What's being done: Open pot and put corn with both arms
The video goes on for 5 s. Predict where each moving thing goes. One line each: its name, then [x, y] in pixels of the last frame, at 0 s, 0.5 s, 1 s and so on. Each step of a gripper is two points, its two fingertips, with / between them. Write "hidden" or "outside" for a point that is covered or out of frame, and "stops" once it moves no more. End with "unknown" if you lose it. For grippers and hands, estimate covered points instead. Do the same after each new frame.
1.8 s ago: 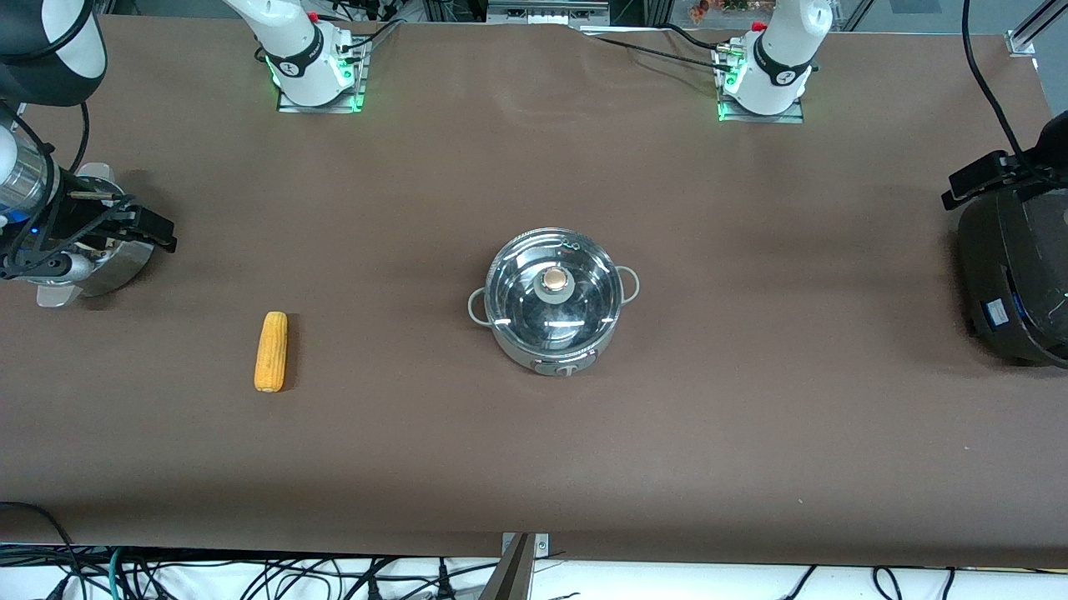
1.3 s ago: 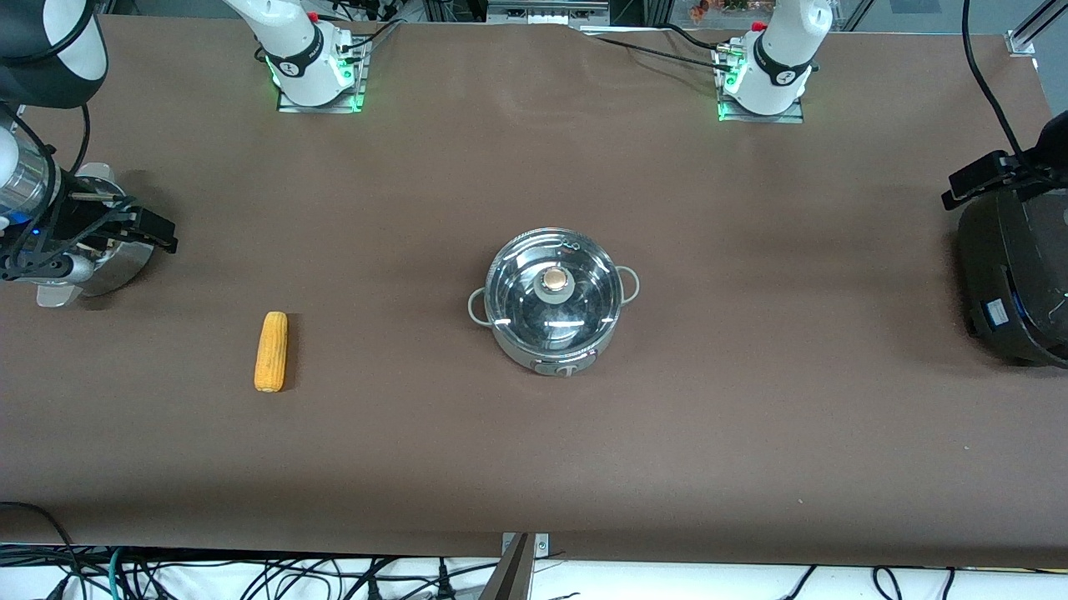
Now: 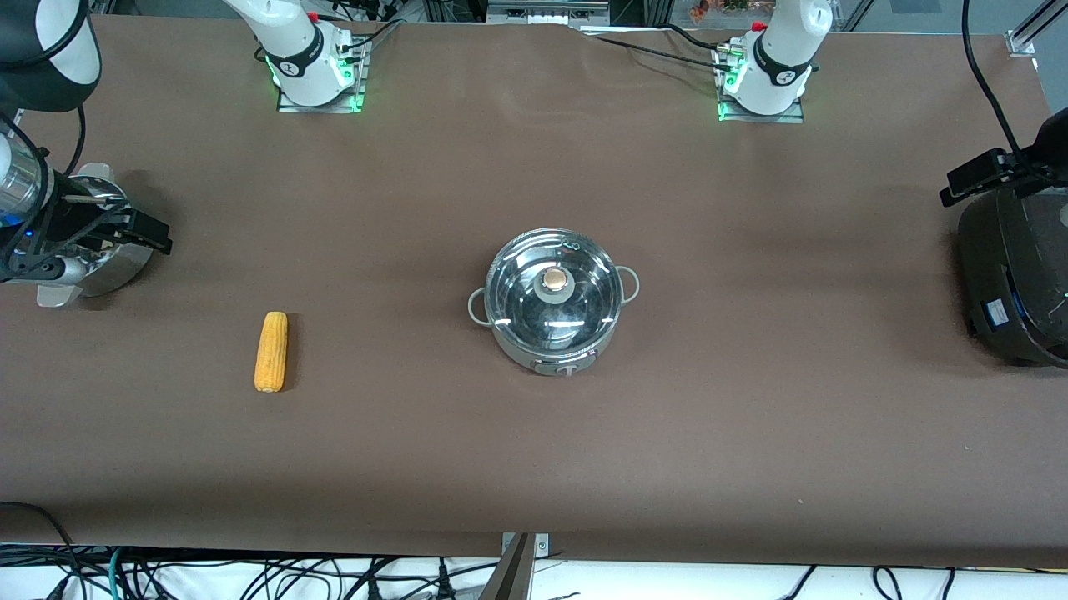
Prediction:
robot's left gripper: [945, 199]/[1014, 191] [944, 198]/[1014, 191] [944, 198]/[1014, 191] [944, 198]/[1013, 191] [944, 198]/[1013, 190] [917, 213]/[984, 207] [855, 232]/[913, 229] [730, 247]/[786, 237] [582, 279]/[631, 262] [536, 282]/[584, 266] [532, 286]/[577, 272]
robot's right gripper: [102, 246]/[166, 249] [104, 251]/[166, 255] [140, 297]/[196, 300] [189, 340]/[239, 342] [219, 350]/[265, 352] [226, 352]/[272, 354] [232, 352]/[277, 353] [238, 356]/[282, 357] [242, 357]/[285, 358] [260, 352]/[280, 351] [257, 357]/[273, 356]

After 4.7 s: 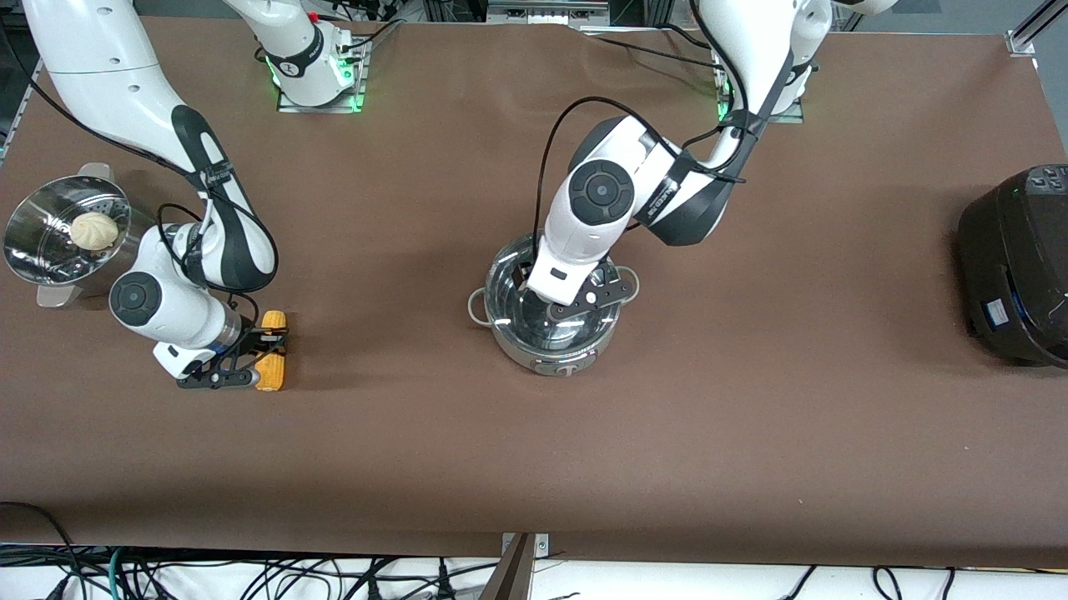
yellow corn cob: [270, 352] [234, 344] [186, 332] [161, 321] [212, 310] [413, 275] [534, 295] [554, 311] [556, 320] [554, 316] [556, 306]
glass lid with knob: [552, 290] [552, 290] [552, 290] [591, 294] [670, 301] [758, 300] [789, 326] stops
robot's left gripper: [530, 284]/[577, 268] [533, 287]/[575, 274] [540, 286]/[565, 278] [554, 285]/[579, 276] [671, 296]/[700, 290] [756, 294]/[783, 294] [784, 316]/[808, 319] [781, 321]/[804, 324] [782, 320]/[805, 324] [784, 317]/[823, 322] [804, 294]/[853, 300]
robot's right gripper: [260, 352]/[280, 351] [244, 356]/[259, 355] [176, 334]/[194, 333] [142, 321]/[162, 321] [195, 315]/[213, 315] [405, 279]/[424, 278] [525, 296]/[543, 295] [545, 315]/[562, 313] [547, 322]/[563, 321] [534, 322]/[572, 320] [527, 323]/[577, 320]

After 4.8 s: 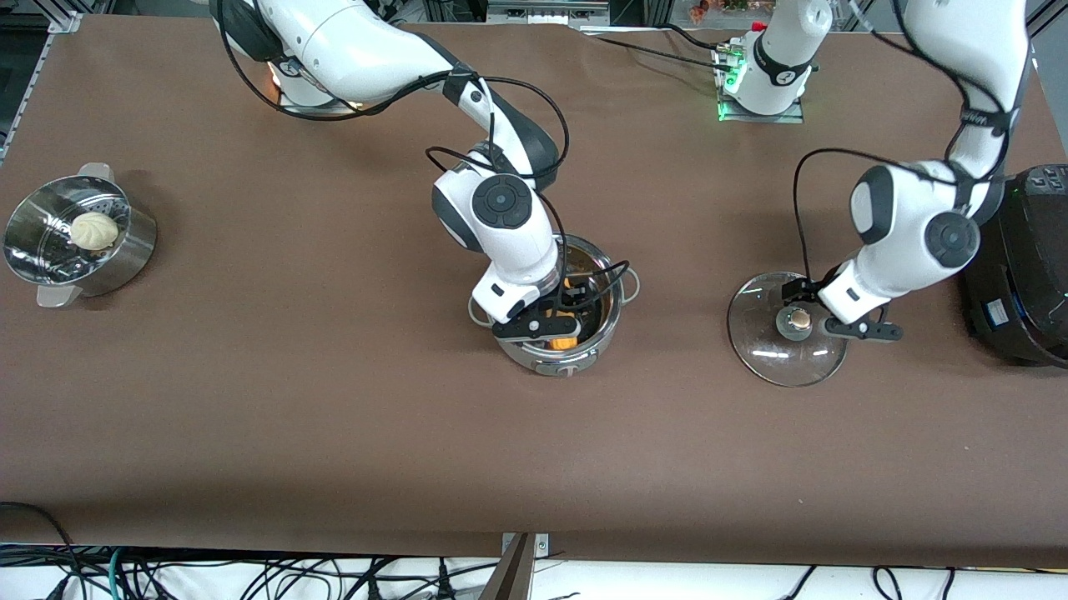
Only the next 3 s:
robot's left gripper: [788, 303]/[833, 308] [847, 270]/[901, 277] [933, 203]/[1000, 210] [956, 182]/[1026, 186] [947, 185]/[1016, 188] stops
robot's right gripper: [528, 321]/[578, 318] [493, 343]/[545, 340] [321, 340]/[381, 334] [167, 306]/[222, 302] [145, 277]/[205, 276] [103, 211]/[166, 217] [116, 230]/[180, 232]

